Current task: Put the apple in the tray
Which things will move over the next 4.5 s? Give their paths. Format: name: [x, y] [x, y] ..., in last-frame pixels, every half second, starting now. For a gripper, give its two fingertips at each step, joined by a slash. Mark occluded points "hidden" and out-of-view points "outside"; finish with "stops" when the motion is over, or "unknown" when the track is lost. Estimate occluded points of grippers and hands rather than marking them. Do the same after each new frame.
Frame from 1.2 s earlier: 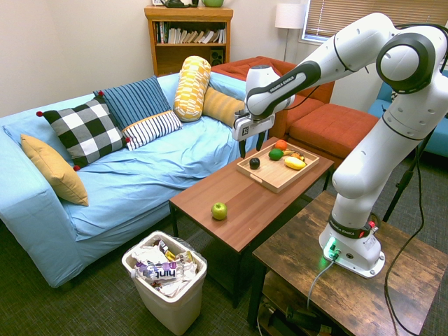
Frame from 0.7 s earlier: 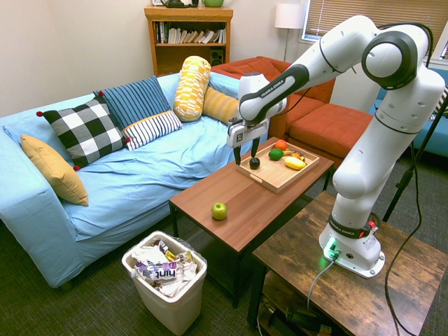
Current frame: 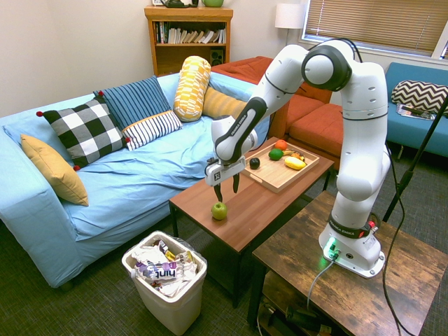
green apple: [219, 211] [219, 211] [219, 211] [224, 192] [230, 171] [258, 150] [273, 153] [274, 159] [274, 164] [274, 167]
robot gripper: [221, 201]/[235, 192] [217, 213]/[231, 203] [213, 217]/[228, 208] [218, 198]/[232, 190] [223, 176]/[237, 169] [251, 153]/[266, 149] [266, 156]/[280, 155] [268, 161]/[282, 160] [268, 166]/[282, 165] [268, 168]/[283, 167]

